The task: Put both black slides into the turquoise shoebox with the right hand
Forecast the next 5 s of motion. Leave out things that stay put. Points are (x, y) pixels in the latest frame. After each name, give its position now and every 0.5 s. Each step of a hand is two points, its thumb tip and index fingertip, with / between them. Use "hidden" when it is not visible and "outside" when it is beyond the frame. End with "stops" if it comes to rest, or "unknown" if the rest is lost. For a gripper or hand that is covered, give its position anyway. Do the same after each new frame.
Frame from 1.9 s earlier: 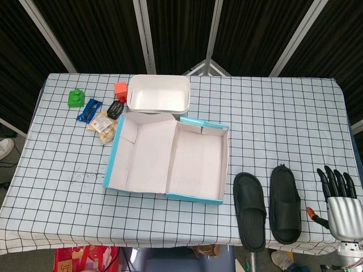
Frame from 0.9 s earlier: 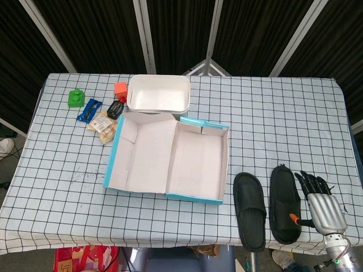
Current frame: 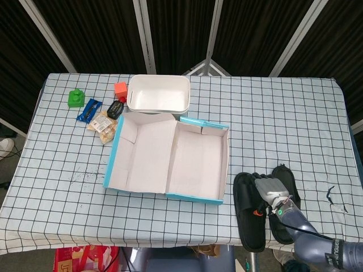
black slide sandal: (250, 211) (250, 211) (250, 210) (249, 209) (248, 207) (249, 203) (246, 187) (214, 168) (184, 149) (180, 148) (178, 152)
right robot hand: (254, 212)/(250, 177) (254, 210)/(250, 175) (255, 209)/(249, 176) (253, 206)/(249, 178) (252, 203)/(250, 176) (254, 200)/(252, 171) (252, 186)/(252, 155) (222, 170)/(225, 137) (194, 155)/(199, 121) (189, 153)/(193, 121) (187, 155)/(191, 125)

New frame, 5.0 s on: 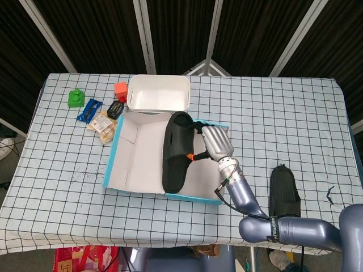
black slide sandal: (178, 152) (182, 153) (183, 156) (184, 159) (185, 161) (188, 163) (190, 164) (189, 166) (190, 168) stops
turquoise shoebox: (168, 158) (168, 158) (168, 158) (167, 158) (167, 160) (167, 161) (167, 161) (167, 163) (167, 166) stops
right robot hand: (187, 155)/(191, 125) (191, 156)/(195, 127) (192, 159)/(196, 131) (193, 161)/(196, 134) (193, 164)/(196, 137) (195, 165)/(197, 140) (197, 166)/(199, 142) (196, 168)/(199, 144) (198, 171)/(197, 144) (199, 171)/(195, 142) (201, 170)/(200, 141)

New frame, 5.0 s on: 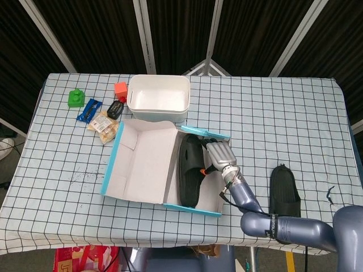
right robot hand: (201, 170)/(200, 141) (206, 171)/(201, 141) (244, 158)/(244, 123) (284, 183)/(287, 148) (303, 216)/(307, 184) (296, 230)/(300, 199) (291, 233)/(294, 202) (288, 234)/(290, 203) (285, 232)/(286, 201) (283, 230)/(283, 200) (281, 231)/(280, 202)

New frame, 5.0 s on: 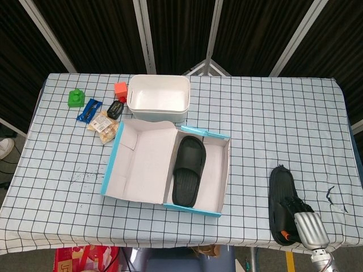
black slide sandal: (284, 206) (279, 206) (281, 178) (244, 150) (222, 160) (211, 168) (216, 169) (216, 173) (217, 172) (218, 172) (216, 175)
turquoise shoebox: (167, 167) (167, 167) (167, 167) (167, 167) (167, 167) (167, 167) (168, 165) (169, 165) (172, 167) (176, 167) (173, 170)
right robot hand: (281, 231)/(280, 202) (280, 231)/(283, 199) (284, 204)/(291, 168) (247, 175)/(253, 139) (223, 177)/(231, 148) (212, 181)/(220, 156) (216, 186)/(226, 161) (216, 190)/(224, 164) (218, 192)/(225, 165) (221, 195)/(226, 167) (219, 198)/(223, 169)

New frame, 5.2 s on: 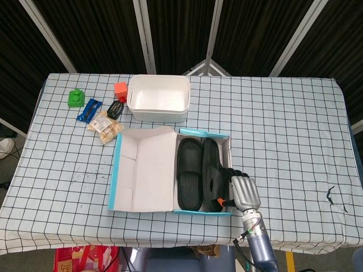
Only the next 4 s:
black slide sandal: (214, 177) (211, 177) (210, 178) (210, 179) (210, 180) (208, 181) stops
right robot hand: (218, 199)/(221, 170) (214, 199)/(217, 163) (215, 207)/(217, 168) (211, 196)/(214, 158) (203, 168)/(205, 158) (198, 174)/(198, 166) (189, 176)/(188, 167) (190, 176)/(186, 161) (243, 184)/(239, 162)

